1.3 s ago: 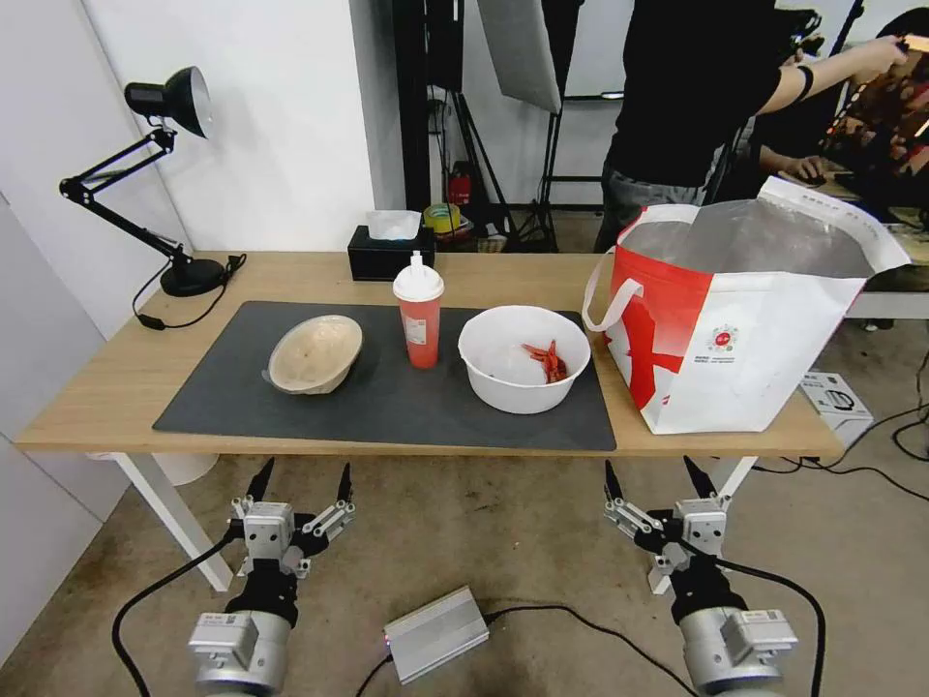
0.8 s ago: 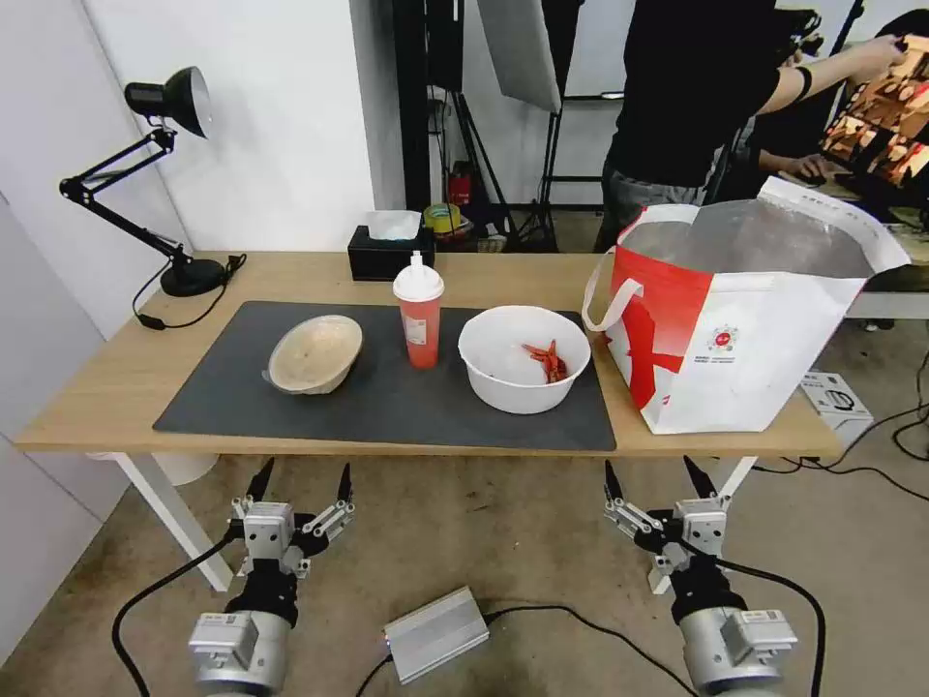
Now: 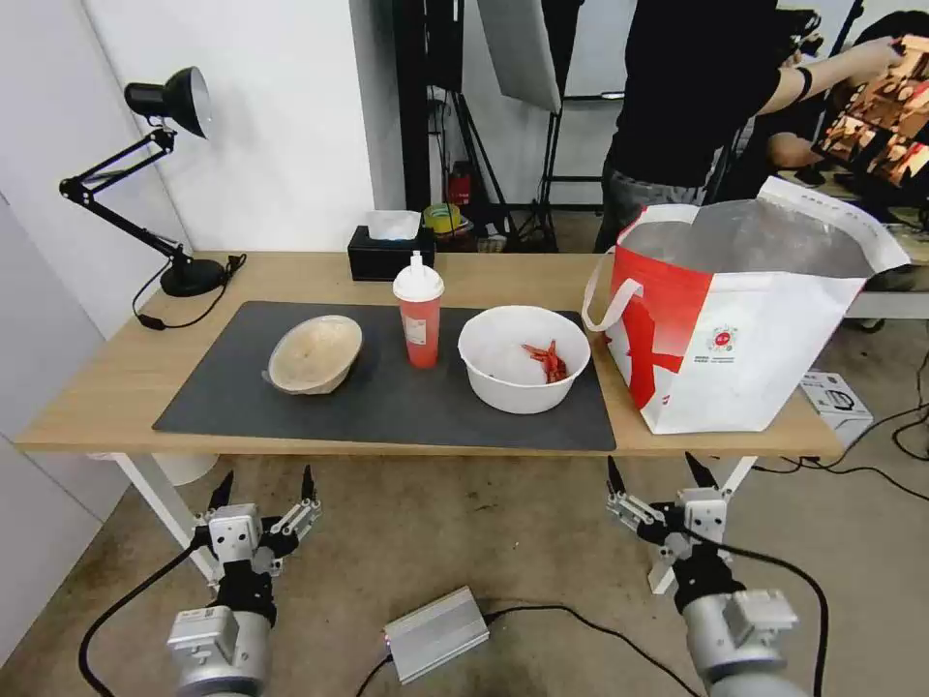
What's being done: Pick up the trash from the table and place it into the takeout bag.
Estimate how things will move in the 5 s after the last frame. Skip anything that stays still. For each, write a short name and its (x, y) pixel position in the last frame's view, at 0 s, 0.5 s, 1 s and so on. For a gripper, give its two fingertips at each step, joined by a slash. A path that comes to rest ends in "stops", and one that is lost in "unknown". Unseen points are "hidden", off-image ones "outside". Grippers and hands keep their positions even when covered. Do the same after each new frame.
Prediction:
robot's left gripper: (229, 478)/(308, 469) (235, 477)/(315, 472) (247, 470)/(327, 473) (249, 467)/(329, 474) (249, 464)/(329, 472) (249, 462)/(330, 470) (246, 456)/(328, 464) (246, 457)/(327, 465) (240, 458)/(322, 464) (234, 461)/(317, 466) (231, 464)/(313, 468)
robot's right gripper: (690, 456)/(612, 459) (699, 449)/(622, 451) (697, 451)/(618, 453) (688, 450)/(610, 453) (684, 448)/(606, 452) (684, 448)/(605, 452) (680, 440)/(602, 446) (680, 437)/(602, 443) (682, 434)/(604, 441) (673, 409)/(595, 421) (654, 354)/(580, 374)

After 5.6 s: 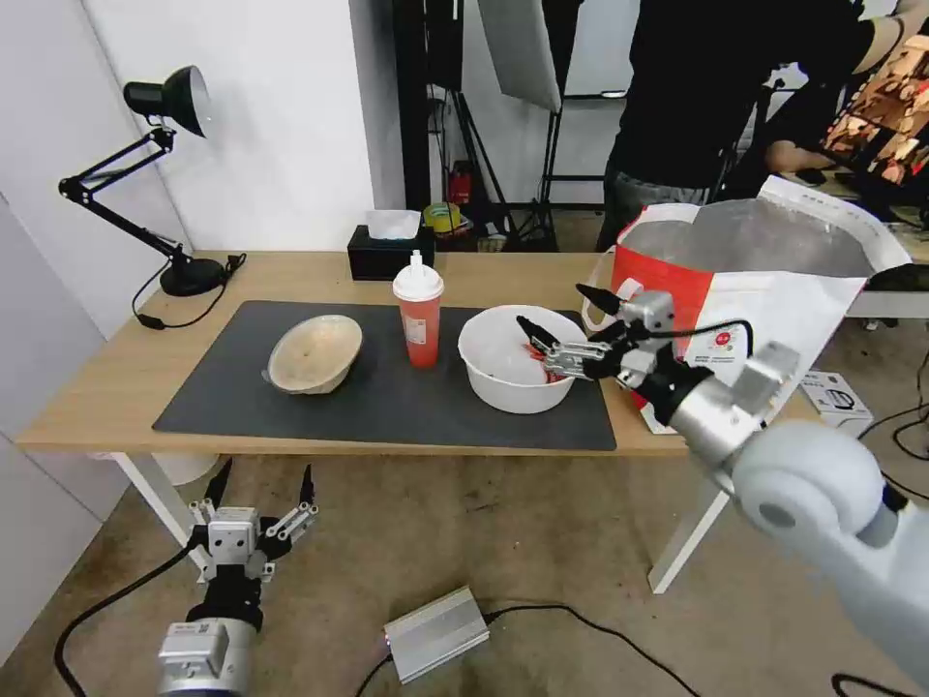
robot's left gripper: (227, 466)/(310, 469) (225, 467)/(308, 470) (224, 468)/(307, 470) (221, 467)/(304, 468) (214, 466)/(298, 466) stops
robot's right gripper: (577, 288)/(518, 321) (546, 300)/(500, 335) (556, 319)/(516, 355) (546, 317)/(506, 354) (520, 318)/(481, 355) (512, 333)/(472, 367) (500, 340)/(460, 373) (499, 346)/(459, 377) (503, 352)/(463, 382) stops

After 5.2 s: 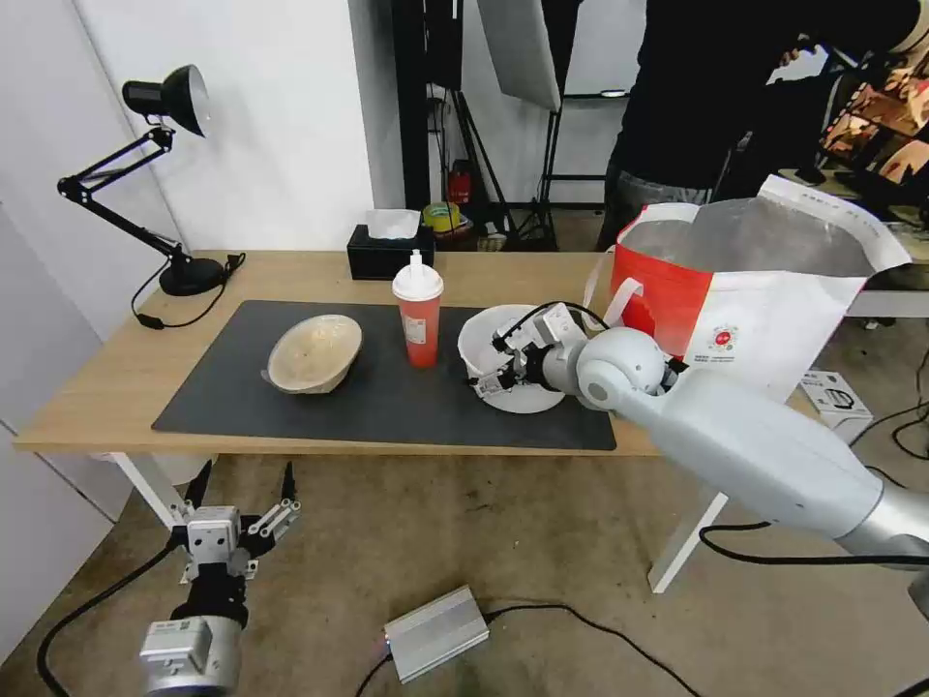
white plastic bowl with food scraps: (524, 357) (526, 356) (528, 354) (530, 353) (528, 352) (527, 351) (541, 358) (536, 360) (512, 359) (497, 349) (509, 309)
robot's right gripper: (509, 352)/(468, 383) (513, 352)/(472, 383) (501, 359)/(474, 379) (486, 370)/(476, 377) (480, 376)/(480, 376) (484, 379)/(484, 379) (491, 372)/(491, 373) (484, 367)/(484, 367) (463, 375)/(463, 376) (438, 376)/(438, 376) (452, 342)/(452, 342)

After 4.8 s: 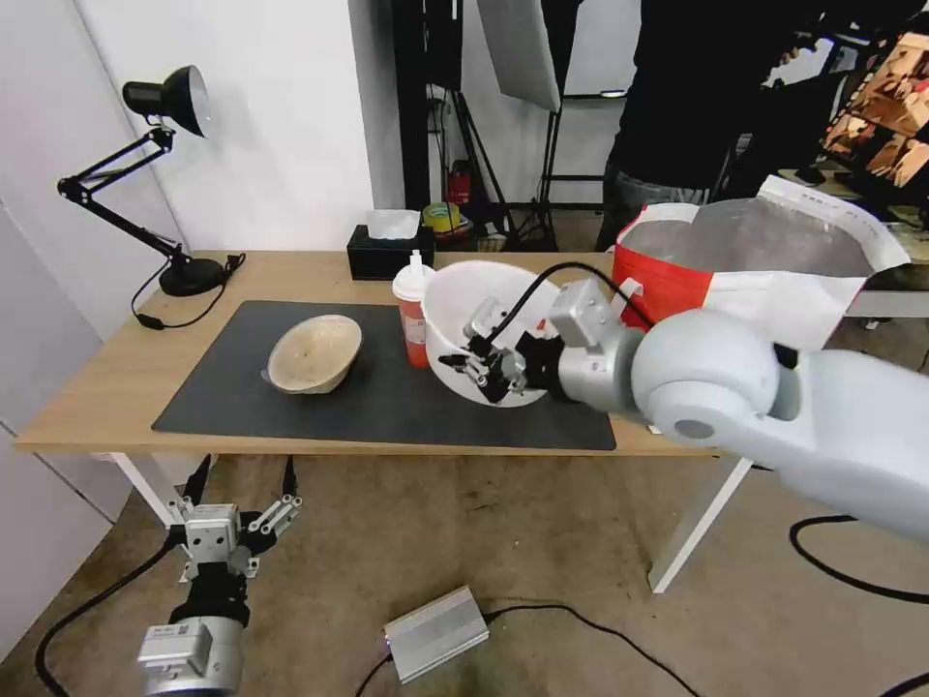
white plastic bowl with food scraps: (498, 333) (525, 274) (566, 211) (624, 171) (671, 168) (708, 193) (732, 210) (740, 219) (740, 228) (738, 239) (735, 247)
robot's right gripper: (444, 359)/(444, 359) (466, 309)/(465, 309) (510, 219)/(509, 219) (563, 174)/(563, 174) (616, 183)/(616, 183) (654, 207)/(654, 208) (680, 223)/(680, 223) (681, 227)/(681, 227) (682, 242)/(682, 242) (682, 256)/(682, 256) (681, 263)/(680, 263)

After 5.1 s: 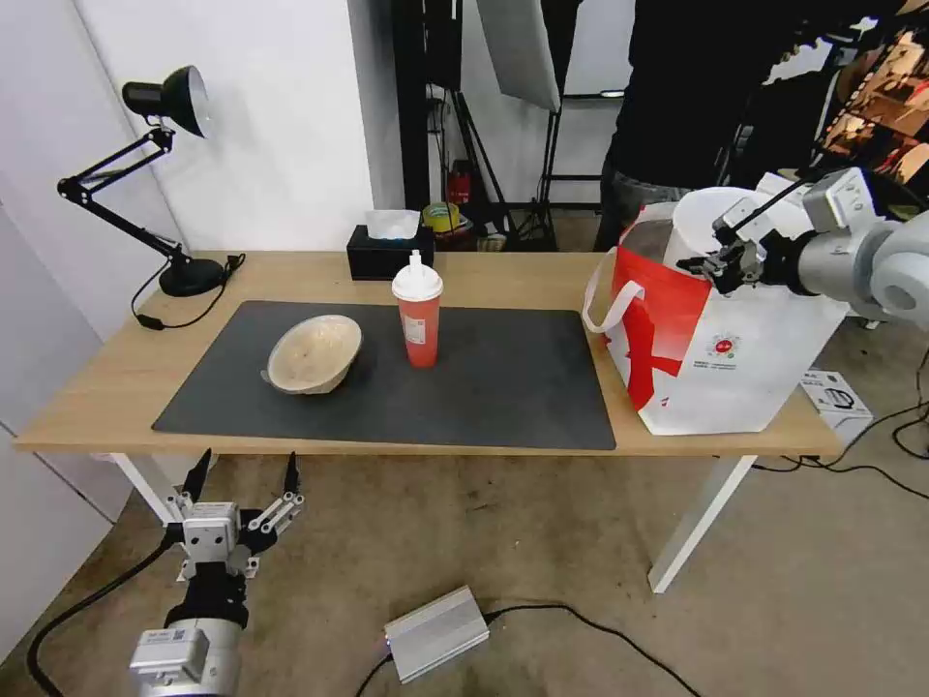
robot's right gripper: (681, 263)/(680, 264) (694, 245)/(664, 270) (703, 206)/(645, 246) (653, 119)/(583, 157) (574, 166)/(499, 205) (601, 252)/(528, 290) (626, 298)/(550, 332) (680, 330)/(596, 354) (666, 354)/(596, 389) (660, 398)/(591, 426) (701, 420)/(623, 432)

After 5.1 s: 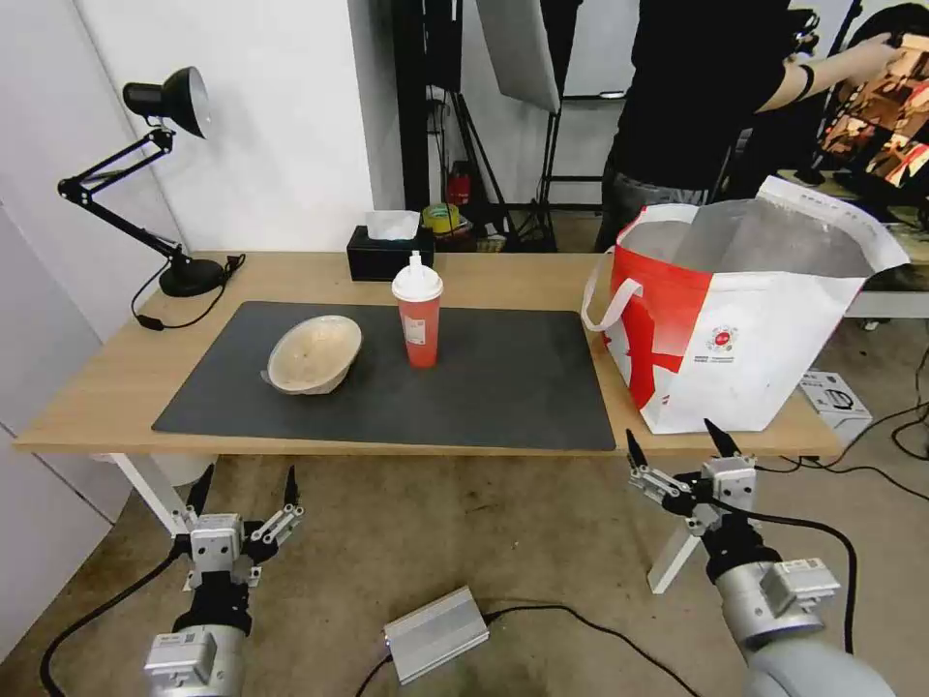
robot's left gripper: (208, 471)/(293, 470) (206, 472)/(291, 471) (205, 473)/(290, 472) (204, 473)/(289, 472) (204, 474)/(289, 472) (207, 471)/(292, 469) (206, 470)/(291, 469) (196, 473)/(281, 471) (188, 472)/(275, 470) stops
robot's right gripper: (711, 425)/(632, 434) (729, 446)/(648, 450) (723, 460)/(644, 463) (721, 463)/(642, 466) (709, 452)/(631, 454) (638, 391)/(568, 406) (554, 339)/(495, 364) (493, 321)/(440, 344) (469, 316)/(416, 338) (457, 318)/(405, 339) (452, 324)/(401, 344)

